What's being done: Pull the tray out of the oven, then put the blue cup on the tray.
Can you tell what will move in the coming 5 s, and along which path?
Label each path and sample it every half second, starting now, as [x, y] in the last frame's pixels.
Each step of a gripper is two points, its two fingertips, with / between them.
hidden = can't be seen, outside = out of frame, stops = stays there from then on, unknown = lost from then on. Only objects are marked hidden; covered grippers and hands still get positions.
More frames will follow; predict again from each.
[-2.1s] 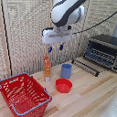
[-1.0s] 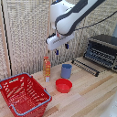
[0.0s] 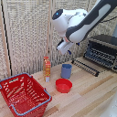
gripper: [78, 45]/[71, 52] [83, 43]/[77, 52] [89, 43]/[84, 52] [97, 45]/[91, 53] [100, 44]/[94, 51] [100, 47]/[94, 54] [102, 50]/[96, 56] [102, 51]/[96, 58] [101, 52]/[97, 57] [100, 53]/[100, 53] [96, 54]/[96, 54]

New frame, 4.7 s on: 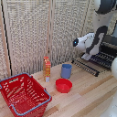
dark oven tray: [107, 52] [103, 53] [101, 54] [100, 54] stops
gripper: [100, 53]/[99, 53] [93, 54]/[93, 55] [90, 56]/[89, 57] [89, 53]/[84, 58] [87, 46]/[81, 53] [86, 46]/[78, 52] [83, 47]/[75, 52] [81, 48]/[71, 52] [77, 52]/[67, 54] [78, 56]/[68, 59] [80, 62]/[69, 63]

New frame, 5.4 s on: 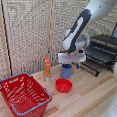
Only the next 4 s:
blue cup: [66, 71] [67, 69] [68, 67] [70, 62] [73, 51] [78, 44] [87, 42] [93, 46] [95, 48]
gripper: [79, 68]/[69, 68] [76, 70]/[71, 71] [73, 69]/[73, 70] [76, 62]/[75, 62] [79, 49]/[78, 49] [83, 43]/[82, 43] [93, 40]/[93, 40] [99, 44]/[99, 45] [103, 47]/[102, 47]

